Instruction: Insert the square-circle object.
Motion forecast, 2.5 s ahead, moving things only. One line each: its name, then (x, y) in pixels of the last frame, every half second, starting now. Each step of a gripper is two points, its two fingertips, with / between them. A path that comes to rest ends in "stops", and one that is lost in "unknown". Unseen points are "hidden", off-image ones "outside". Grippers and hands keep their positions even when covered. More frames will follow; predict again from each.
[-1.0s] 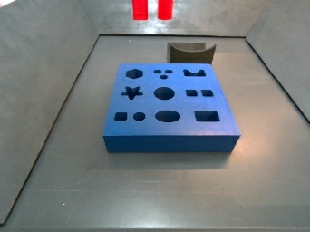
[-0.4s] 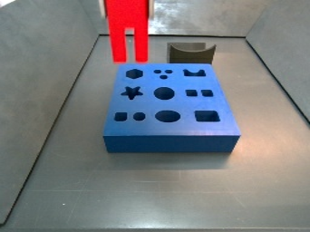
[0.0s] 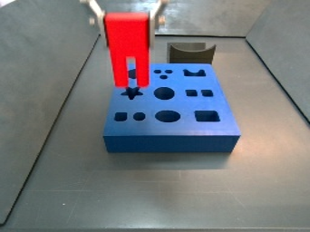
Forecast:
red square-circle peg: (129, 49) (130, 77) (128, 91) (132, 98) (136, 106) (139, 114)
blue board with shaped holes: (170, 106) (170, 106) (170, 106) (172, 107) (175, 108) (178, 108)
robot gripper: (107, 47)/(152, 47) (109, 78)/(151, 78) (108, 90)/(148, 91) (112, 98)/(152, 99) (117, 106)/(155, 107) (121, 114)/(159, 115)

